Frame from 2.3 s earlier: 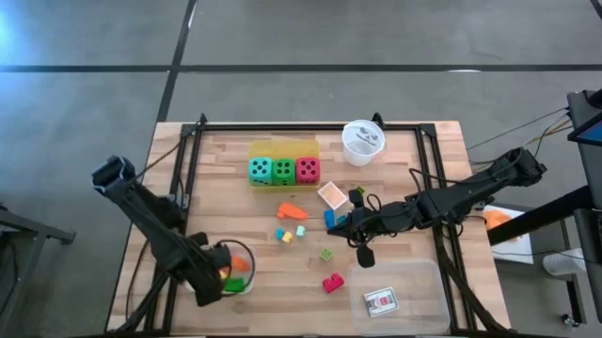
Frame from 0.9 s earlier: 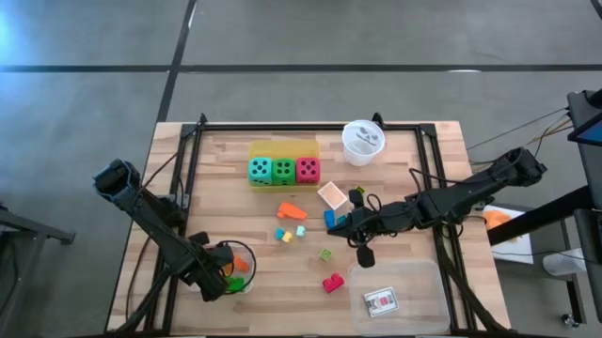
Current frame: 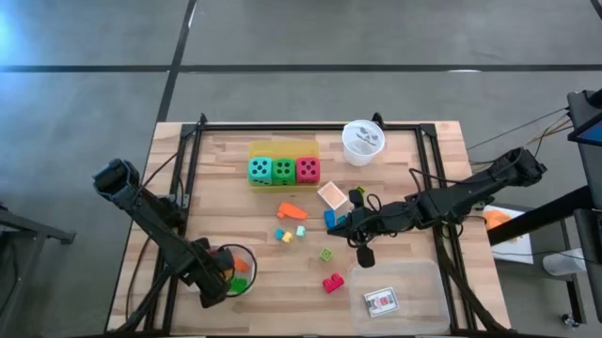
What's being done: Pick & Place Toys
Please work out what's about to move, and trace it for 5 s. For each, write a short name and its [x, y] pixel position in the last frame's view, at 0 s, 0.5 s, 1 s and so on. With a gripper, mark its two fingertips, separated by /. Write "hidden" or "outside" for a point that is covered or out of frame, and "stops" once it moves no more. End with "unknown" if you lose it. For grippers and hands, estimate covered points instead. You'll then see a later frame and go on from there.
robot's left gripper: [211, 272]/[214, 281] [213, 269]/[216, 278] [210, 259]/[219, 278] [209, 259]/[217, 283] [217, 252]/[224, 275] [264, 230]/[270, 250] [268, 221]/[274, 241] [247, 213]/[252, 235] stops
robot's right gripper: [328, 233]/[328, 233] [328, 233]/[328, 233] [328, 234]/[328, 234] [328, 234]/[328, 233] [328, 233]/[328, 233] [328, 233]/[328, 233] [328, 233]/[328, 233] [328, 234]/[328, 234] [331, 232]/[331, 232] [348, 217]/[348, 217] [356, 218]/[356, 218]

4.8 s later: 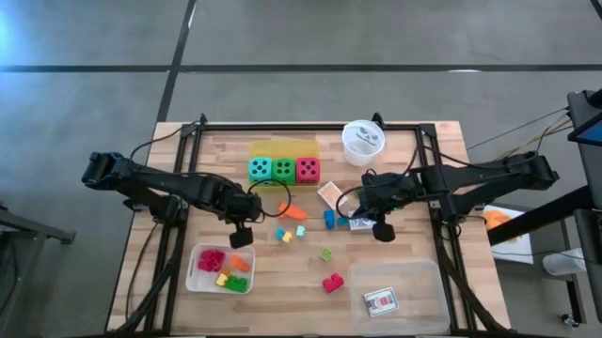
robot's right gripper: [353, 218]/[353, 218] [355, 226]/[355, 218] [353, 234]/[354, 215] [357, 227]/[357, 207] [359, 227]/[358, 208] [361, 231]/[359, 212] [365, 235]/[362, 216] [366, 239]/[362, 220] [367, 240]/[363, 222] [365, 239]/[362, 222] [361, 235]/[360, 217]

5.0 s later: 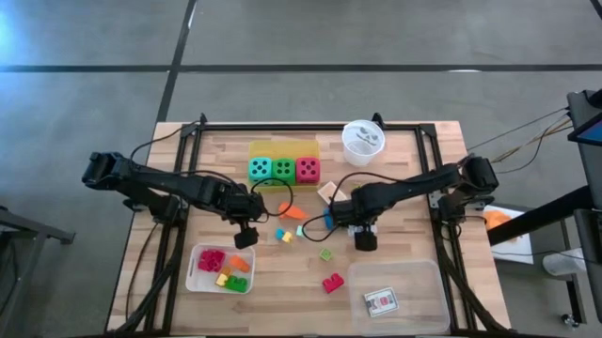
blue and white card box: [362, 226] [361, 226] hidden hidden hidden hidden hidden hidden hidden hidden [387, 299]
robot's right gripper: [361, 235]/[360, 217] [359, 239]/[360, 219] [378, 267]/[378, 245] [397, 294]/[400, 271] [397, 311]/[398, 288] [388, 318]/[387, 295] [389, 314]/[386, 291] [401, 311]/[386, 293] [405, 299]/[385, 294] [396, 303]/[376, 300] [393, 302]/[374, 298]

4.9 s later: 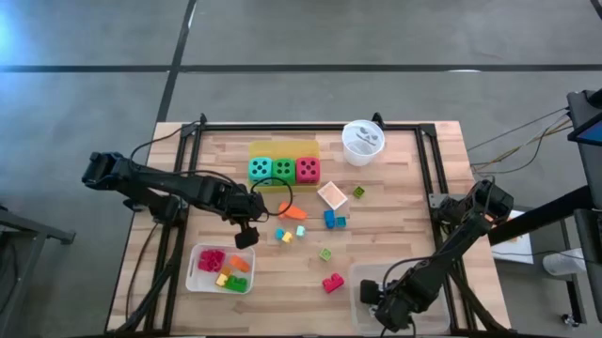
robot's right gripper: [393, 302]/[374, 299] [393, 300]/[374, 296] [393, 304]/[370, 299] [391, 307]/[370, 300] [389, 312]/[369, 302] [387, 306]/[369, 293] [386, 307]/[368, 294] [385, 314]/[366, 300] [389, 308]/[370, 295] [392, 307]/[370, 291] [386, 310]/[365, 289]

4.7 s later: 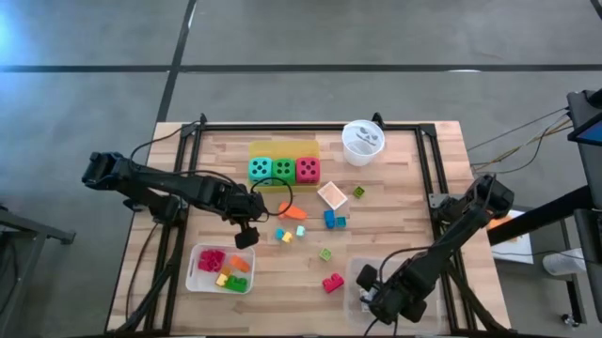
robot's left gripper: [252, 212]/[257, 234] [252, 212]/[257, 234] [252, 212]/[258, 234] [252, 212]/[257, 234] [254, 208]/[259, 230] [246, 214]/[246, 237] [244, 218]/[241, 242] [239, 218]/[236, 242] [240, 218]/[237, 242] [240, 219]/[238, 242] [245, 220]/[243, 243]
robot's right gripper: [392, 308]/[370, 292] [367, 310]/[355, 281] [335, 276]/[344, 247] [320, 217]/[340, 199] [327, 199]/[347, 185] [325, 214]/[345, 204] [321, 218]/[341, 208] [316, 224]/[336, 214] [317, 221]/[337, 212] [323, 220]/[331, 216] [323, 221]/[329, 218]

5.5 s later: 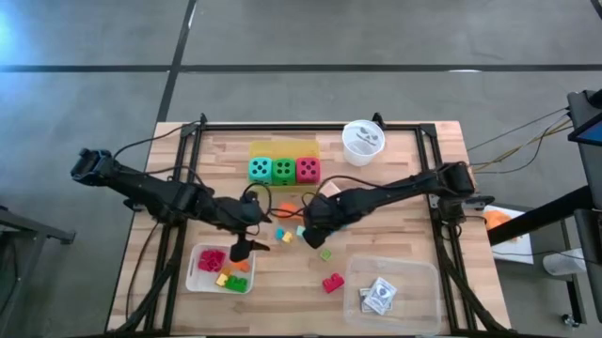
blue toy block: hidden [310, 213] [314, 209] [314, 207] [306, 207] [300, 208] [293, 208] [289, 212] stops
robot's left gripper: [272, 223]/[269, 248] [285, 218]/[282, 245] [287, 217]/[284, 243] [290, 199]/[291, 225] [297, 199]/[298, 225] [298, 196]/[298, 222] [297, 193]/[298, 220] [299, 200]/[296, 228] [303, 206]/[300, 229] [302, 209]/[299, 228] [301, 217]/[299, 226]
robot's right gripper: [319, 228]/[325, 223] [306, 216]/[311, 211] [305, 212]/[309, 205] [312, 211]/[316, 203] [303, 212]/[306, 202] [297, 216]/[299, 206] [292, 216]/[293, 206] [288, 219]/[289, 209] stops

